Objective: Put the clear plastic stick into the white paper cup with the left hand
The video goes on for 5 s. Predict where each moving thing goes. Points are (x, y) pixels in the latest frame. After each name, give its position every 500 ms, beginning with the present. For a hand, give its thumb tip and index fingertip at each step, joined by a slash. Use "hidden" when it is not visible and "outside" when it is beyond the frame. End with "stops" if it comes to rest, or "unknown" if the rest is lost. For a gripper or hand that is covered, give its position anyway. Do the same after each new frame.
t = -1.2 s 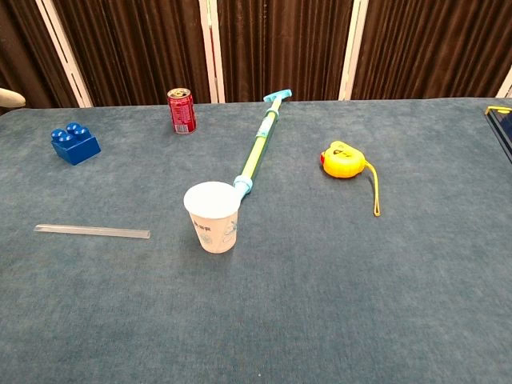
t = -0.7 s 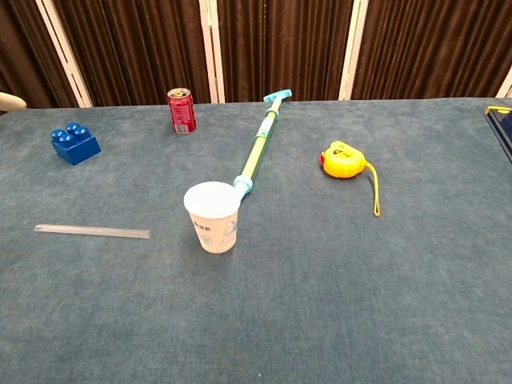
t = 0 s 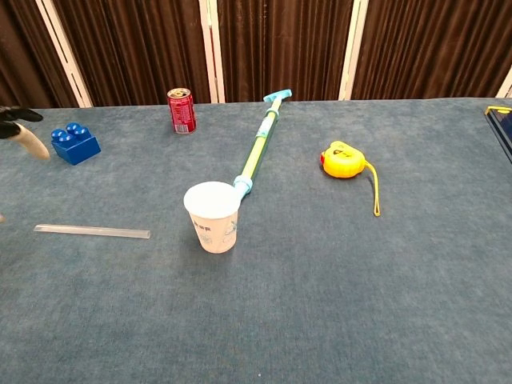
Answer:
clear plastic stick: (92, 231) (92, 231) (92, 231) (93, 233) (93, 228) (128, 177) (193, 118) (233, 114) (225, 150) (232, 181) (232, 181)
left robot hand: (5, 219)/(47, 158) (65, 223)/(78, 205) (86, 235)/(96, 222) (95, 238)/(101, 228) (98, 234)/(101, 225) (131, 182)/(131, 174) (195, 123)/(191, 113) (236, 119)/(231, 110) (227, 152)/(223, 143) (209, 168)/(219, 152) (127, 211)/(151, 147)

